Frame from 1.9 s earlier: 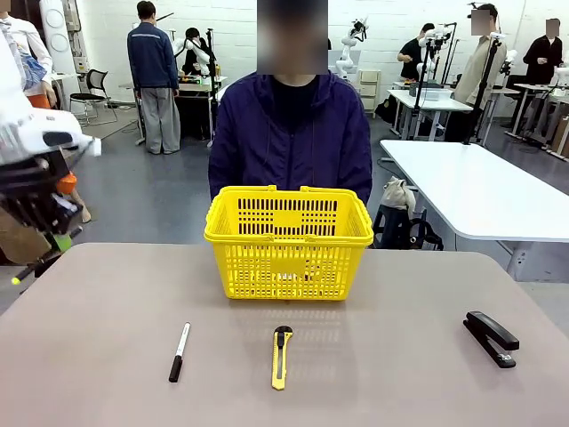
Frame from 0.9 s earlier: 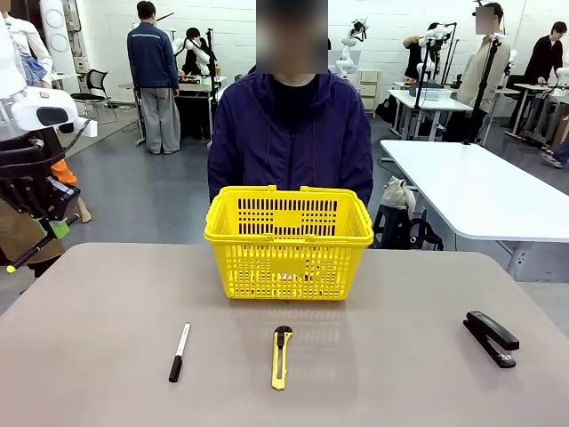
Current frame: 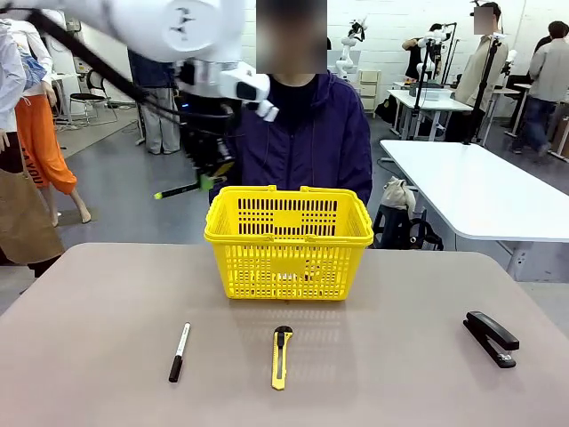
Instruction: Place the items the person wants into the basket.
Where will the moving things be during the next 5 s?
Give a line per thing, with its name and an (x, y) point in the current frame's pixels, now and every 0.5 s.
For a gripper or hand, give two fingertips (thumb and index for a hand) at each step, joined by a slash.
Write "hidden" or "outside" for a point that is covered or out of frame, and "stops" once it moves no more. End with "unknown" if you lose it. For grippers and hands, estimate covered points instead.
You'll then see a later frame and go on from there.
black pen with yellow tip: (190, 188) (244, 201) (265, 205) (265, 206) (265, 209) (266, 226) (267, 235) (271, 266) (272, 274) stops
robot's left gripper: (211, 186)/(208, 183) (269, 202)/(267, 200) (277, 203)/(275, 201) (277, 204)/(275, 202) (277, 208)/(276, 205) (280, 229)/(279, 226) (275, 236)/(274, 234) (279, 239)/(274, 227) (279, 239)/(274, 226) (280, 238)/(273, 220) (265, 200)/(256, 181)

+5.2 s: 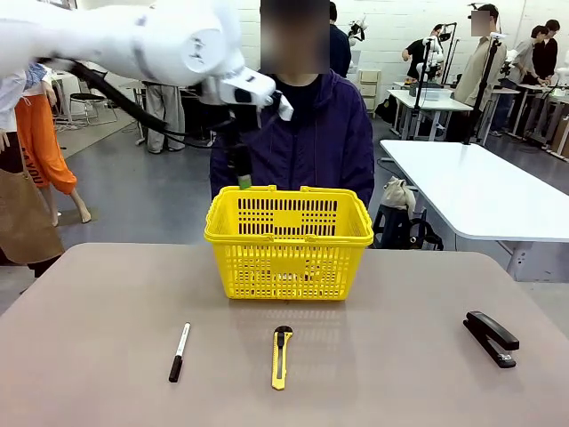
person's pointing hand: outside outside outside outside outside outside outside outside outside (201, 228)/(191, 241) (188, 258)/(178, 282)
robot's left gripper: (242, 187)/(231, 165) (177, 211)/(164, 183) (168, 222)/(156, 195) (170, 220)/(157, 192) (149, 206)/(141, 184) outside/(17, 178) outside stops

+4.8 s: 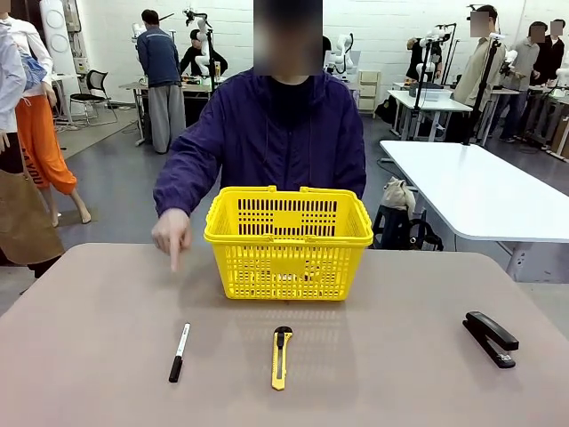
person's pointing hand: (187, 249)/(175, 271) (191, 270)/(182, 298) (188, 270)/(179, 297) (189, 268)/(180, 296) (192, 266)/(183, 292) (196, 265)/(186, 290) (198, 262)/(188, 288) (200, 261)/(190, 286) stops
robot's left gripper: outside outside outside (109, 264)/(88, 241) (152, 304)/(117, 285) (156, 310)/(120, 293) (158, 311)/(122, 294) (165, 321)/(127, 304) (187, 349)/(143, 341) (196, 358)/(151, 353) (200, 357)/(156, 353)

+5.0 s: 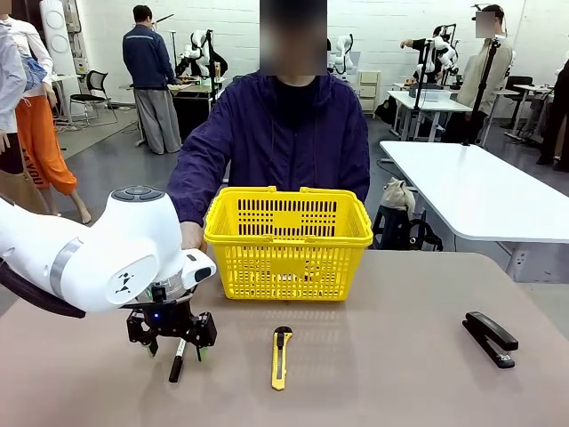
white marker with black cap: (180, 353) (180, 353) (180, 353) (180, 353) (180, 345) (168, 314) (153, 274) (156, 266) (164, 256) (200, 219) (256, 193)
person's pointing hand: (202, 259)/(191, 285) (203, 258)/(192, 284) (203, 258)/(192, 284) (203, 258)/(193, 284) (203, 258)/(193, 283) (203, 255)/(193, 279) (204, 250)/(194, 273) outside outside outside outside
robot's left gripper: (200, 357)/(156, 353) (202, 356)/(157, 354) (185, 360)/(176, 359) (188, 359)/(172, 358) (184, 358)/(177, 358) (173, 320)/(166, 320) (155, 275)/(146, 274) (159, 273)/(150, 272) (159, 272)/(150, 272) (202, 218)/(196, 215) (259, 195)/(255, 190)

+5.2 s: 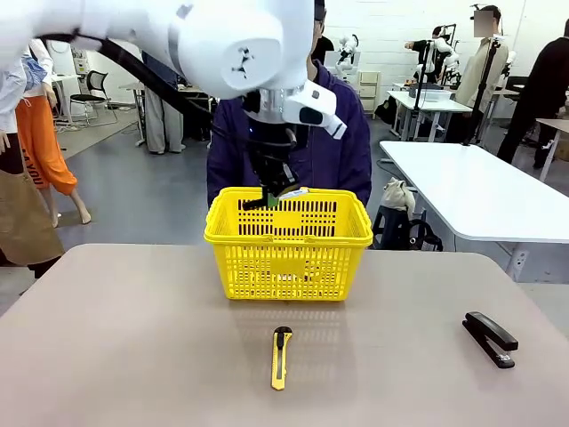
white marker with black cap: (276, 198) (280, 203) (280, 203) (279, 202) (277, 213) (275, 231) (275, 246) (274, 260) (274, 273) stops
robot's left gripper: (273, 204)/(270, 200) (276, 206)/(273, 202) (278, 207)/(275, 203) (276, 205)/(273, 202) (273, 215)/(271, 212) (270, 236)/(268, 233) (276, 245)/(273, 242) (283, 248)/(266, 231) (281, 248)/(268, 233) (282, 247)/(266, 229) (278, 225)/(260, 205)

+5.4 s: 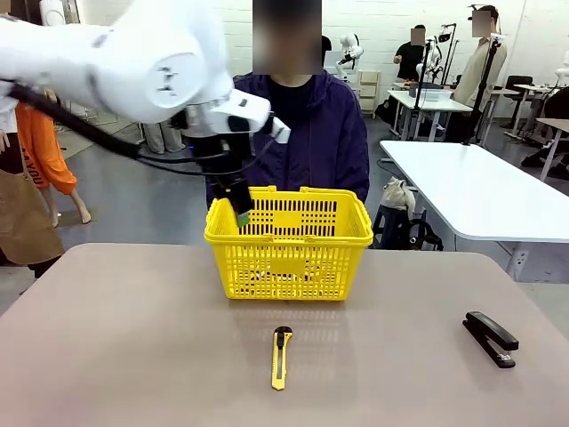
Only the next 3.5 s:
robot's left gripper: (240, 223)/(219, 198) (202, 244)/(184, 217) (203, 243)/(184, 216) (203, 244)/(184, 216) (127, 212)/(127, 191) outside outside outside

